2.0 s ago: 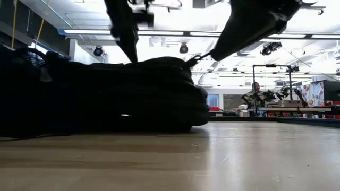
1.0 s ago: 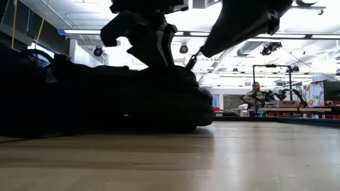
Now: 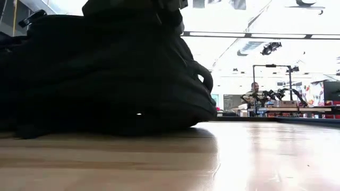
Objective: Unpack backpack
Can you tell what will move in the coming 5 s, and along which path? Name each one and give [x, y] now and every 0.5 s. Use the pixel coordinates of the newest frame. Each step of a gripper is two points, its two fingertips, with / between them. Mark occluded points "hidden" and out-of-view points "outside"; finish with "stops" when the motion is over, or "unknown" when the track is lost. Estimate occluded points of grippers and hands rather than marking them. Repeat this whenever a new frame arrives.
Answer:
black backpack: [102, 76] [113, 81] [115, 83] [115, 83] [114, 83] [111, 84] [108, 84] [113, 88] [142, 89] [164, 83] [174, 78]
left gripper: [169, 34]/[177, 33] [159, 24]/[166, 16] outside [162, 39]/[175, 35] [161, 40]/[173, 36] [160, 40]/[169, 36] [157, 40]/[163, 36] [106, 52]/[114, 49] [49, 80]/[54, 77] [44, 92]/[49, 88] [65, 88]/[71, 84]
right gripper: [165, 4]/[169, 9] [167, 1]/[172, 5] [153, 3]/[159, 11] [151, 2]/[158, 10] [156, 12]/[163, 20] [163, 30]/[170, 40] [169, 46]/[177, 57] [183, 57]/[191, 66] [225, 55]/[232, 64] [229, 38]/[237, 46] [211, 26]/[219, 32]

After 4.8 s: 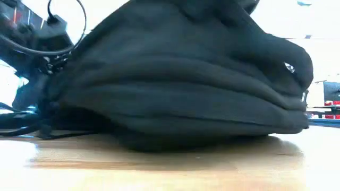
black backpack: [170, 77] [179, 80] [188, 82] stops
left gripper: [58, 91]/[65, 86] [75, 84]/[81, 79] [92, 77]/[97, 72] [85, 69]/[91, 64] [72, 59]/[79, 54] [74, 52]/[80, 48] [80, 49]/[85, 44] [87, 45]/[90, 40] [88, 50]/[91, 45] [87, 53]/[91, 48] [88, 55]/[92, 50]
right gripper: [211, 25]/[219, 32] [210, 27]/[219, 33] [210, 29]/[219, 33] [202, 26]/[212, 29] [236, 30]/[249, 32] [269, 36]/[283, 39] [281, 39]/[293, 42] [293, 42]/[304, 45] [291, 45]/[301, 48] [288, 48]/[299, 51] [285, 51]/[296, 53]

